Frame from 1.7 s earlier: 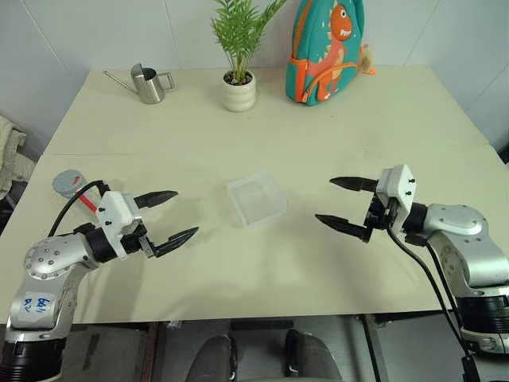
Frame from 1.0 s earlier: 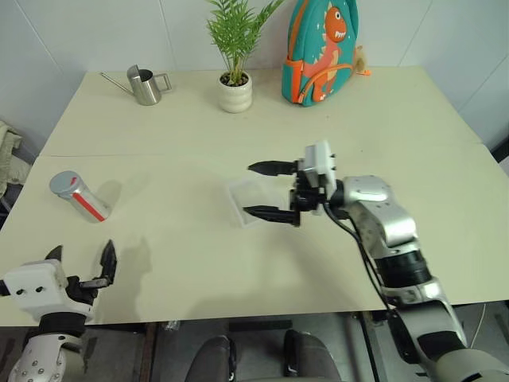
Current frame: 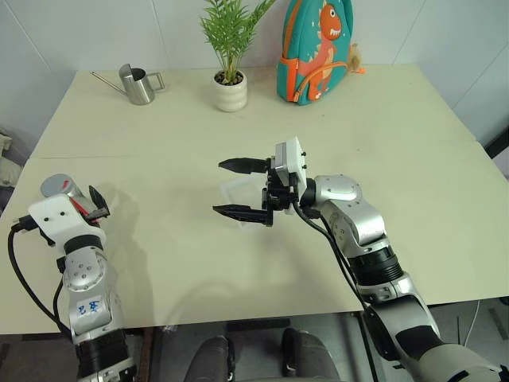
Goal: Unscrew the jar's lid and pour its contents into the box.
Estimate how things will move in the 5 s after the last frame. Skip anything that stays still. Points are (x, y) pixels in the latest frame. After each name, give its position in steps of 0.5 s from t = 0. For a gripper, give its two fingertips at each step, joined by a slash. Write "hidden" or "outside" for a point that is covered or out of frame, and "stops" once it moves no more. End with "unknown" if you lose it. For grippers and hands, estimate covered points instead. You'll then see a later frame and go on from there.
silver jar with red stripe: (74, 201) (74, 201) (91, 197) (159, 188) (200, 183) (200, 183) (200, 183) (200, 183) (209, 204) (203, 205) (202, 201)
grey lid with red arrow: (58, 188) (58, 187) (76, 182) (150, 168) (195, 160) (195, 160) (196, 160) (196, 161) (205, 182) (197, 183) (196, 179)
left gripper: (48, 199)/(89, 185) (49, 191)/(81, 181) (70, 182)/(96, 176) (156, 169)/(176, 175) (208, 161)/(224, 174) (208, 161)/(224, 175) (208, 161)/(224, 176) (209, 161)/(224, 176) (228, 180)/(235, 207) (223, 180)/(229, 208) (220, 175)/(227, 203)
right gripper: (218, 165)/(212, 208) (221, 164)/(214, 206) (218, 161)/(210, 202) (196, 148)/(183, 188) (185, 140)/(170, 179) (188, 142)/(174, 175) (192, 144)/(179, 172) (195, 147)/(182, 173) (194, 167)/(193, 205) (200, 149)/(212, 195) (188, 143)/(197, 190)

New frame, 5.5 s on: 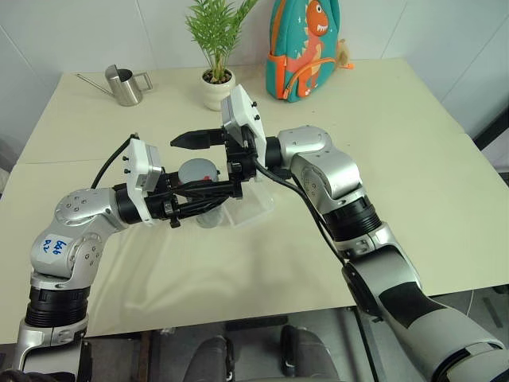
silver jar with red stripe: (204, 197) (204, 194) (207, 191) (208, 188) (208, 189) (208, 193) (209, 194) (209, 195) (209, 195) (196, 192) (193, 184)
grey lid with red arrow: (198, 175) (199, 171) (201, 167) (202, 164) (201, 164) (202, 169) (203, 171) (204, 173) (203, 126) (293, 148) (327, 173)
left gripper: (220, 171)/(228, 197) (221, 167)/(229, 193) (223, 164)/(232, 190) (224, 161)/(233, 188) (224, 161)/(233, 188) (225, 166)/(235, 191) (226, 167)/(236, 192) (227, 168)/(237, 193) (227, 169)/(237, 193) (214, 167)/(224, 191) (210, 159)/(221, 183)
right gripper: (170, 143)/(172, 189) (174, 141)/(176, 189) (175, 141)/(178, 191) (182, 139)/(186, 187) (205, 133)/(209, 175) (225, 126)/(231, 165) (197, 136)/(205, 181) (184, 152)/(189, 193) (185, 112)/(188, 136) (288, 136)/(278, 150) (332, 151)/(313, 165)

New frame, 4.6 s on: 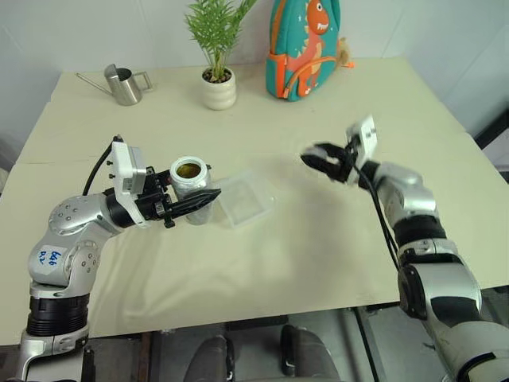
silver jar with red stripe: (193, 191) (193, 182) (203, 163) (215, 141) (237, 131) (227, 128) (146, 134) (51, 199) (46, 209) (38, 220) (37, 222)
grey lid with red arrow: (315, 156) (330, 177) (338, 182) (344, 183) (347, 183) (345, 182) (338, 181) hidden hidden (332, 180) (331, 181)
brown almond: hidden hidden hidden hidden (257, 194) (255, 190) (251, 186) (254, 187) (250, 187) (245, 188) (245, 188)
brown almond: hidden hidden hidden hidden (268, 213) (265, 213) (261, 213) (262, 213) (259, 214) (254, 214) (254, 214)
left gripper: (211, 166)/(221, 190) (209, 158)/(220, 181) (218, 149)/(229, 159) (228, 140)/(240, 134) (252, 139)/(265, 134) (243, 132)/(255, 127) (137, 119)/(163, 127) (33, 182)/(63, 177) (28, 205)/(68, 205) (30, 237)/(74, 246) (113, 206)/(143, 236)
right gripper: (313, 145)/(301, 157) (337, 152)/(317, 167) (328, 169)/(311, 190) (312, 187)/(301, 217) (306, 191)/(295, 222) (302, 191)/(290, 220) (296, 185)/(286, 216) (289, 183)/(282, 215) (288, 186)/(282, 218) (288, 189)/(283, 222) (302, 179)/(296, 212)

